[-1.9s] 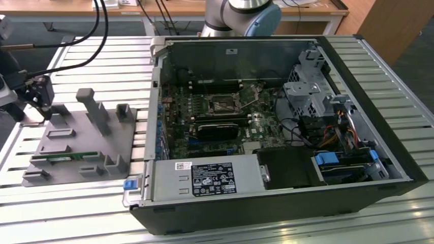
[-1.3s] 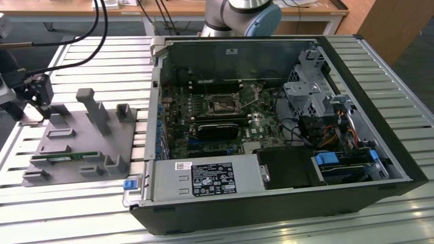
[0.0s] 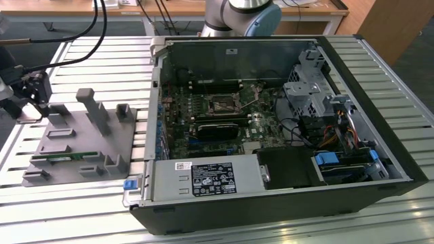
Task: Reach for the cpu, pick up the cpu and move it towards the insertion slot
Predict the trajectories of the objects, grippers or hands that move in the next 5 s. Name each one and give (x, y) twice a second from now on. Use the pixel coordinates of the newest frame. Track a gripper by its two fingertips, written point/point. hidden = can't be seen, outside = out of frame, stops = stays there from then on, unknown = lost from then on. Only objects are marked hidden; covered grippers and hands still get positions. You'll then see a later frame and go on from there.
square silver CPU: (29, 112) (27, 110) (24, 107) (21, 104) (18, 101) (14, 98) (12, 95) (10, 93) (8, 91) (6, 89) (3, 85)
black two-finger gripper: (16, 116)/(45, 114) (13, 114)/(43, 111) (10, 111)/(41, 109) (6, 108)/(38, 106) (3, 105)/(35, 103) (0, 102)/(32, 100) (0, 99)/(29, 97) (0, 97)/(28, 94) (0, 95)/(26, 92) (0, 93)/(24, 90) (0, 89)/(22, 86)

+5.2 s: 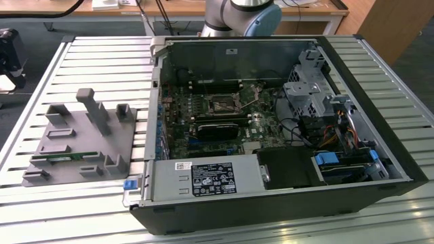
square silver CPU: (2, 83) (4, 83) (6, 81) (6, 77) (2, 71) (2, 68) (6, 67) (10, 66) (14, 66) (18, 65) (22, 65)
black two-finger gripper: (0, 87)/(20, 85) (0, 87)/(23, 84) (0, 85)/(24, 82) (0, 82)/(24, 79) (0, 76)/(19, 73) (0, 72)/(20, 70) (0, 70)/(24, 68) (0, 70)/(28, 68) (0, 69)/(32, 67) (1, 69)/(36, 67) (6, 69)/(40, 67)

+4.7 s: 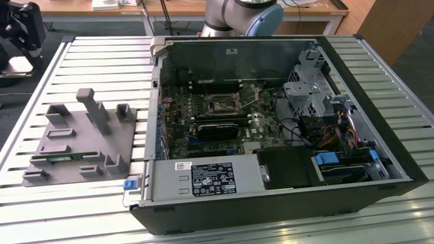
square silver CPU: (20, 65) (24, 64) (29, 64) (34, 64) (39, 64) (45, 64) (50, 64) (56, 63) (62, 63) (67, 63) (73, 63)
black two-finger gripper: (3, 69)/(38, 67) (7, 68)/(42, 66) (13, 68)/(47, 66) (18, 68)/(52, 66) (23, 67)/(58, 66) (29, 67)/(63, 66) (34, 67)/(68, 66) (40, 67)/(74, 65) (45, 67)/(79, 65) (51, 66)/(85, 65) (57, 66)/(91, 65)

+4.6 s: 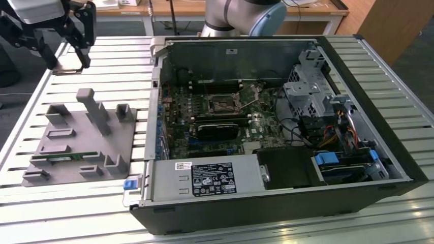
square silver CPU: (68, 63) (75, 63) (81, 63) (87, 62) (91, 62) (95, 62) (98, 62) (101, 62) (107, 62) (112, 62) (118, 62)
black two-finger gripper: (52, 66)/(86, 65) (59, 66)/(92, 65) (65, 66)/(98, 65) (71, 66)/(104, 64) (75, 66)/(108, 64) (79, 66)/(112, 64) (82, 66)/(115, 64) (86, 66)/(118, 64) (91, 66)/(124, 64) (97, 65)/(129, 64) (103, 65)/(134, 64)

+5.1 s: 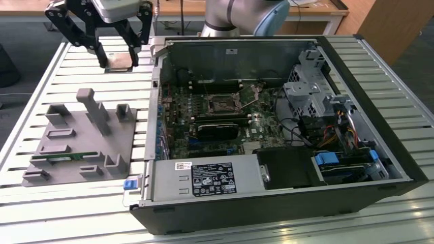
square silver CPU: (119, 62) (127, 62) (135, 61) (141, 61) (144, 60) (148, 60) (151, 60) (155, 60) (159, 60) (167, 59) (174, 59)
black two-finger gripper: (104, 65)/(135, 64) (112, 65)/(143, 64) (120, 65)/(151, 63) (126, 64)/(156, 63) (129, 64)/(159, 63) (133, 64)/(163, 63) (137, 64)/(167, 63) (141, 64)/(171, 63) (145, 64)/(175, 62) (152, 64)/(182, 62) (159, 63)/(189, 62)

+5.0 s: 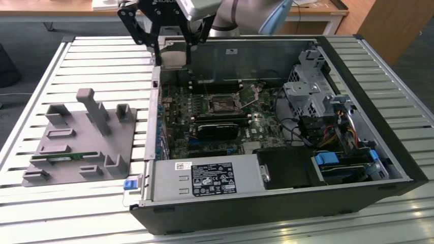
square silver CPU: (174, 59) (179, 58) (185, 56) (189, 54) (192, 52) (195, 49) (198, 48) (201, 46) (204, 44) (211, 43) (215, 42)
black two-finger gripper: (159, 63)/(189, 62) (165, 62)/(194, 60) (170, 60)/(200, 59) (175, 58)/(203, 57) (179, 56)/(207, 54) (182, 53)/(210, 51) (185, 51)/(212, 50) (188, 49)/(215, 48) (191, 47)/(218, 46) (198, 46)/(224, 45) (203, 45)/(229, 44)

